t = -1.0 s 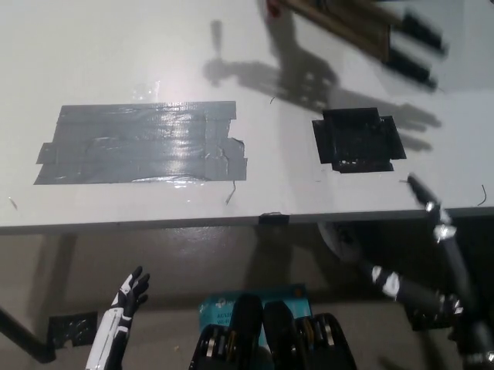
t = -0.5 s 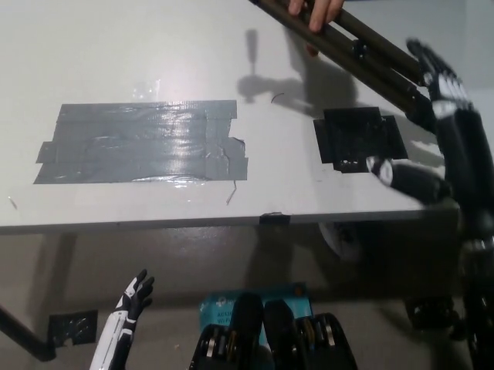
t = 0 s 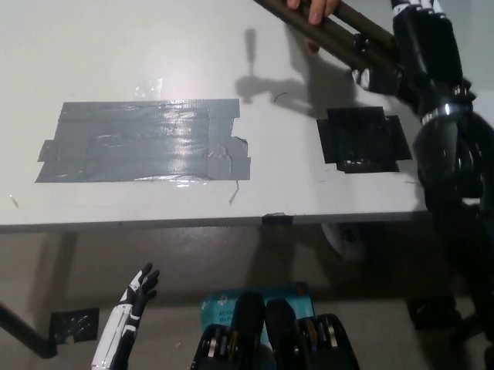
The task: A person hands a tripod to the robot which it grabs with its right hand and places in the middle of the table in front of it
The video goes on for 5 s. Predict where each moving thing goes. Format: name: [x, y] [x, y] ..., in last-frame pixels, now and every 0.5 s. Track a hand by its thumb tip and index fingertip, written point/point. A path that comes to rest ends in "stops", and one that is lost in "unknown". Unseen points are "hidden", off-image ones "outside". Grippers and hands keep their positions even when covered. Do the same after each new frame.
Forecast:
folded bronze and black tripod: [349, 34] [363, 19] [363, 19] [365, 30] [364, 91] [367, 110] [373, 112] [386, 112] [391, 122] stops
left robot hand: [156, 292]/[151, 263] [161, 284]/[156, 255] [164, 277]/[159, 249] [166, 274]/[162, 246] [168, 271]/[164, 242] [168, 271]/[164, 242] [168, 272]/[164, 243] [168, 271]/[165, 242] [169, 265]/[166, 236] [170, 258]/[167, 229] [170, 263]/[166, 234]
right robot hand: [354, 75]/[397, 0] [365, 54]/[404, 0] [372, 45]/[400, 0] [369, 54]/[392, 11] [382, 122]/[386, 57] [384, 139]/[384, 68] [388, 141]/[386, 76] [398, 133]/[401, 73] [399, 104]/[409, 41] [401, 93]/[418, 3] [378, 185]/[404, 75]
human hand: [313, 50]/[293, 7] [333, 45]/[320, 0] [334, 49]/[320, 2] outside outside outside outside outside outside outside outside

